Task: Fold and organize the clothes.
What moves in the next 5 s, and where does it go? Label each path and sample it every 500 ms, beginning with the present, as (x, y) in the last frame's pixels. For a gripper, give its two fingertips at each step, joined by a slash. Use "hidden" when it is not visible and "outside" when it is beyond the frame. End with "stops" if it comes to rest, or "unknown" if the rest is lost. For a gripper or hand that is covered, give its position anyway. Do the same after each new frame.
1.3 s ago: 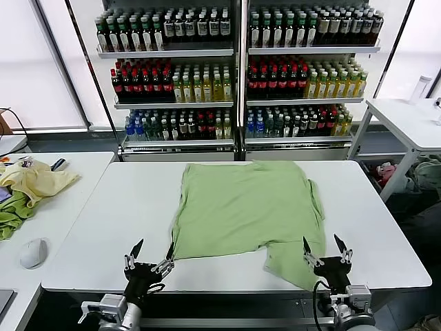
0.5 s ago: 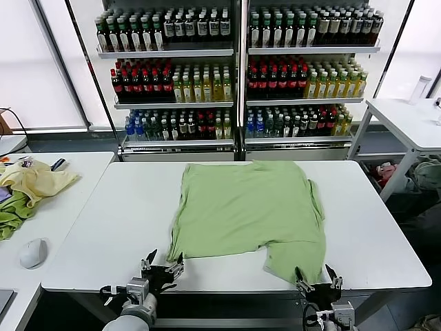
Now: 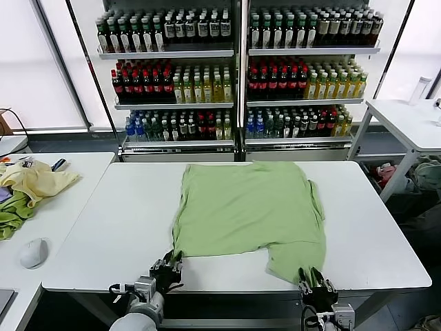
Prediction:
light green shirt: (253, 214) (250, 208) (248, 201) (245, 194) (245, 194) (245, 194) (245, 194) (246, 196) (248, 197) (249, 199) (248, 213)
robot's left gripper: (174, 254)/(182, 255) (177, 250)/(178, 251) (171, 226)/(173, 226) (177, 211)/(179, 212) (179, 204)/(181, 204) (177, 204)/(183, 205) (168, 211)/(188, 216) (173, 211)/(190, 215) (180, 214)/(183, 215) (180, 221)/(182, 221) (179, 247)/(181, 248)
robot's right gripper: (312, 279)/(301, 280) (310, 261)/(308, 261) (316, 224)/(313, 225) (304, 199)/(302, 200) (298, 191)/(296, 192) (295, 193)/(287, 195) (319, 202)/(296, 207) (323, 216)/(306, 218) (313, 220)/(310, 220) (318, 226)/(316, 226) (325, 245)/(323, 245)

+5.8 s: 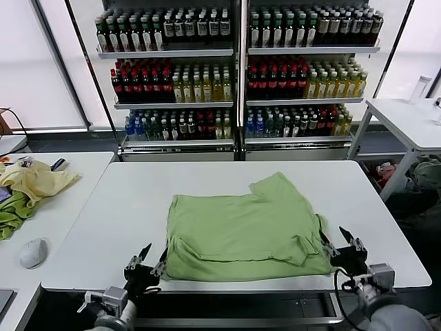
light green shirt: (247, 234) (247, 234) (247, 234) (247, 234) (246, 233) (245, 232) (246, 231) (250, 235) (250, 244) stops
robot's left gripper: (151, 246)/(168, 250) (149, 212)/(175, 215) (158, 195)/(181, 196) (165, 196)/(187, 197) (173, 199)/(184, 199) (180, 197)/(182, 197) (178, 192)/(179, 192) (177, 208)/(179, 208) (179, 227)/(180, 227) (171, 227)/(181, 228) (160, 236)/(186, 237)
robot's right gripper: (340, 232)/(316, 236) (315, 193)/(290, 196) (299, 173)/(277, 175) (293, 179)/(272, 181) (281, 184)/(271, 185) (278, 183)/(277, 183) (288, 172)/(286, 172) (307, 183)/(305, 183) (315, 210)/(313, 210) (318, 220)/(308, 220) (330, 221)/(304, 223)

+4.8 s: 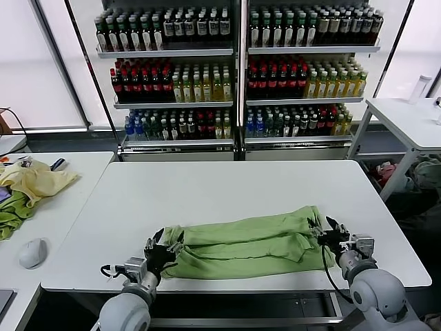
light green shirt: (250, 247) (250, 247) (240, 247) (190, 241) (163, 236) (176, 235) (188, 237) (190, 239) stops
robot's left gripper: (164, 230)/(184, 232) (162, 244)/(185, 244) (167, 246)/(173, 246) (124, 232)/(126, 232) (92, 203)/(95, 202) (153, 200)/(155, 199) (194, 207)/(196, 206) (203, 213)/(217, 210) (162, 220)/(185, 217) (143, 232)/(168, 230) (154, 233)/(167, 231)
robot's right gripper: (326, 220)/(306, 222) (332, 220)/(306, 223) (332, 218)/(306, 220) (332, 213)/(306, 216) (332, 211)/(305, 214) (332, 212)/(305, 215) (333, 214)/(306, 217) stops

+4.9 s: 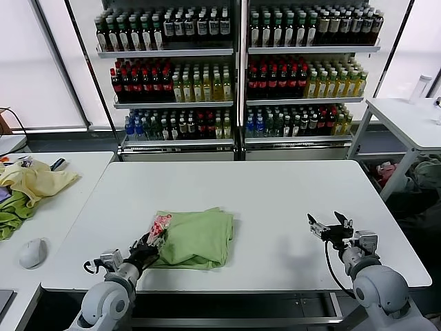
light green shirt: (191, 239) (192, 238) (171, 231) (150, 224) (128, 217) (151, 216) (175, 215) (198, 214) (205, 211) (212, 207) (220, 204)
robot's left gripper: (151, 234)/(168, 231) (163, 228)/(165, 227) (145, 215)/(146, 214) (71, 184)/(73, 183) (128, 192)/(130, 191) (195, 201)/(197, 201) (217, 188)/(226, 189) (191, 186)/(214, 187) (136, 200)/(162, 197) (119, 213)/(146, 208) (120, 218)/(147, 213)
robot's right gripper: (334, 216)/(307, 218) (335, 216)/(308, 218) (334, 215)/(308, 217) (334, 210)/(308, 212) (329, 206)/(303, 208) (331, 204)/(304, 206) (325, 203)/(299, 205) (297, 200)/(272, 204) (248, 204)/(225, 207) (228, 210)/(215, 212) (244, 201)/(242, 201)

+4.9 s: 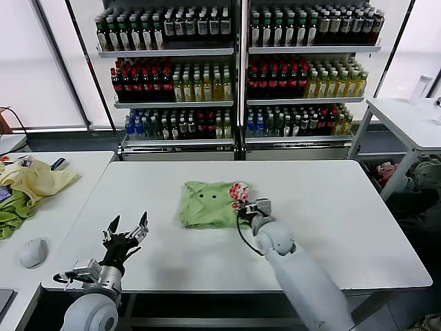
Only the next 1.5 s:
light green shirt: (217, 205) (230, 201) (241, 198) (241, 198)
robot's left gripper: (119, 217)/(146, 212) (125, 219)/(152, 215) (132, 219)/(161, 216) (131, 216)/(161, 215)
robot's right gripper: (237, 204)/(234, 204) (272, 185)/(262, 187) (303, 182)/(279, 188) (320, 193)/(291, 198)

